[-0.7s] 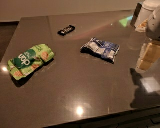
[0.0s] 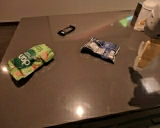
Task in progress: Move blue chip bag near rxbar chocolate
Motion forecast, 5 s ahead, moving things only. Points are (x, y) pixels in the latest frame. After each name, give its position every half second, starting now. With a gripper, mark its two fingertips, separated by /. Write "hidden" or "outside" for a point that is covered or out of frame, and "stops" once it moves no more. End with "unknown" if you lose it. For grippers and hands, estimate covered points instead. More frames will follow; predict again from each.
blue chip bag: (101, 50) (101, 50) (101, 50) (101, 50) (101, 50) (101, 50) (101, 50) (101, 50) (101, 48) (94, 45) (83, 40)
robot gripper: (137, 69)/(135, 29) (123, 63)/(122, 27) (109, 57)/(110, 26) (101, 55)/(105, 28) (98, 54)/(104, 31) (98, 55)/(104, 33) (97, 56)/(104, 36) (98, 55)/(103, 39) (98, 50)/(100, 46) (92, 45)/(94, 43) (83, 39)/(84, 37)

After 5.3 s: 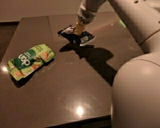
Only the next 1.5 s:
blue chip bag: (76, 37) (74, 33) (74, 30) (75, 29)
robot gripper: (77, 35)/(78, 33) (73, 31)/(74, 29) (73, 29)/(74, 27) (74, 27)/(75, 25)

